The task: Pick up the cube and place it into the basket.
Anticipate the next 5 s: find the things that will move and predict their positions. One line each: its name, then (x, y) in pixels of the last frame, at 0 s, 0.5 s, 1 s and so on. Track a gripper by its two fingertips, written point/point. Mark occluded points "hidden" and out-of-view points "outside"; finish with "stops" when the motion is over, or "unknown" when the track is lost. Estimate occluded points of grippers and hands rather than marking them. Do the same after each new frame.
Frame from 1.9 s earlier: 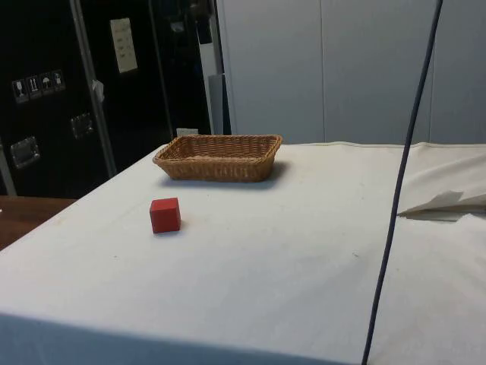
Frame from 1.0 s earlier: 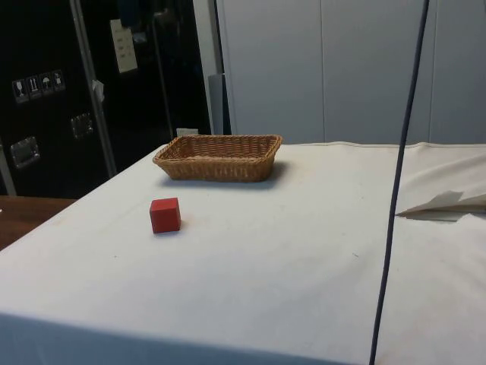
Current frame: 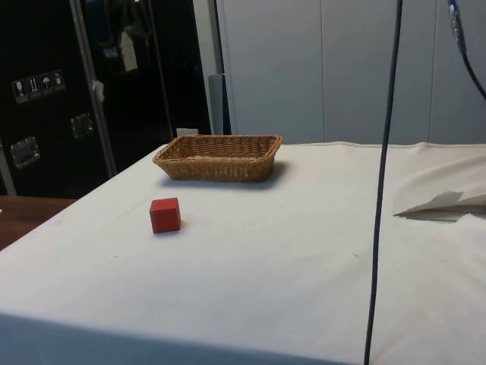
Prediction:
black robot gripper: (117, 74)/(143, 65) (115, 79)/(137, 70) (114, 86)/(131, 77) (114, 90)/(128, 80) (114, 94)/(127, 83) (115, 99)/(127, 88) (117, 104)/(127, 93) (119, 114)/(129, 101) (121, 123)/(131, 109) (122, 132)/(133, 117) (124, 140)/(134, 124)

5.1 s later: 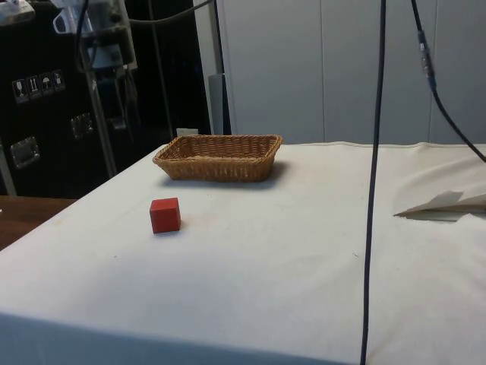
black robot gripper: (124, 141)/(134, 125) (127, 151)/(136, 134) (129, 160)/(138, 142) (132, 169)/(141, 150) (134, 175)/(142, 155) (137, 181)/(144, 160) (141, 187)/(148, 166) (146, 193)/(152, 172) (152, 201)/(158, 179) (156, 206)/(161, 184) (159, 210)/(164, 187)

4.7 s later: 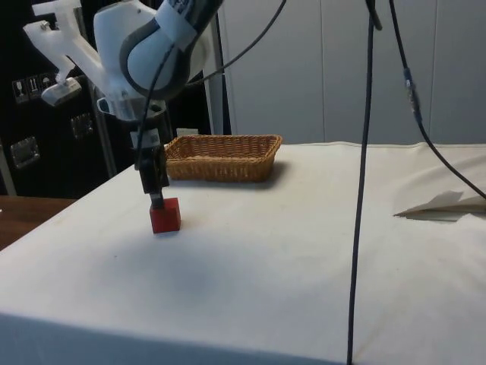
red cube: (165, 215) (165, 215) (165, 215) (165, 215) (165, 215) (165, 215) (165, 215) (160, 201) (154, 182) (150, 167) (150, 156)
black robot gripper: (158, 208)/(163, 186) (159, 212)/(164, 189) (161, 215)/(165, 193) (162, 221)/(167, 198) (164, 227)/(169, 203) (165, 230)/(170, 207) (167, 230)/(170, 213) (163, 216)/(165, 201) (157, 196)/(160, 183) (153, 181)/(157, 169) (153, 170)/(157, 158)

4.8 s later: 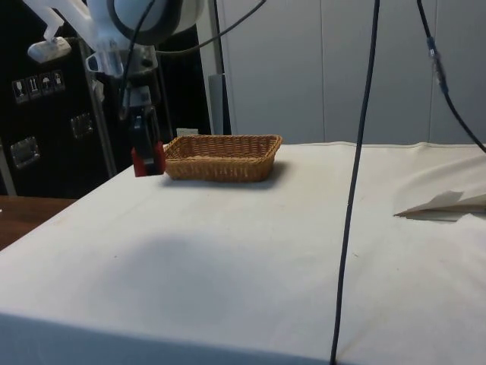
red cube: (149, 160) (152, 151) (155, 143) (161, 137) (170, 129) (179, 125) (188, 121) (196, 120) (202, 118) (207, 115) (210, 115)
black robot gripper: (151, 173)/(155, 161) (155, 165)/(158, 154) (158, 157)/(162, 146) (163, 151)/(168, 140) (172, 142)/(177, 132) (181, 138)/(186, 129) (189, 134)/(194, 125) (196, 132)/(201, 124) (202, 129)/(207, 122) (207, 126)/(212, 119) (210, 126)/(215, 119)

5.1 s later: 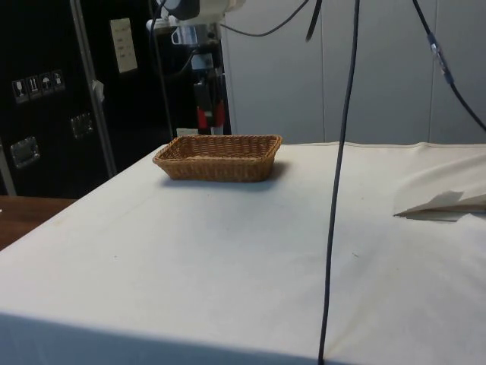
red cube: (210, 115) (213, 119) (216, 122) (218, 127) (221, 133) (224, 142) (225, 149) (227, 152) stops
black robot gripper: (210, 126)/(216, 119) (213, 130)/(218, 122) (216, 134)/(221, 126) (218, 138)/(223, 130) (221, 145)/(225, 136) (223, 153)/(227, 145) (224, 160)/(229, 152) (224, 163)/(232, 152) (222, 159)/(233, 146) (220, 149)/(232, 136) (218, 139)/(230, 126)

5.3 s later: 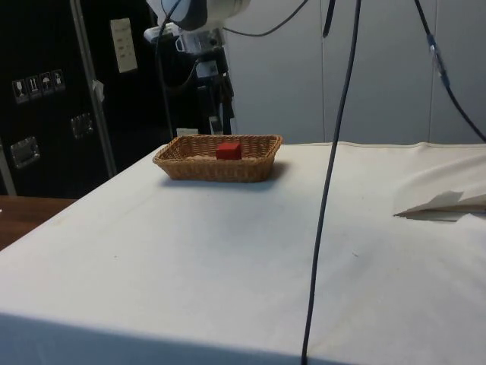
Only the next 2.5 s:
black robot gripper: (217, 133)/(229, 120) (214, 129)/(227, 116) (209, 129)/(223, 116) (206, 132)/(220, 119) (212, 135)/(225, 123) (217, 138)/(229, 125)

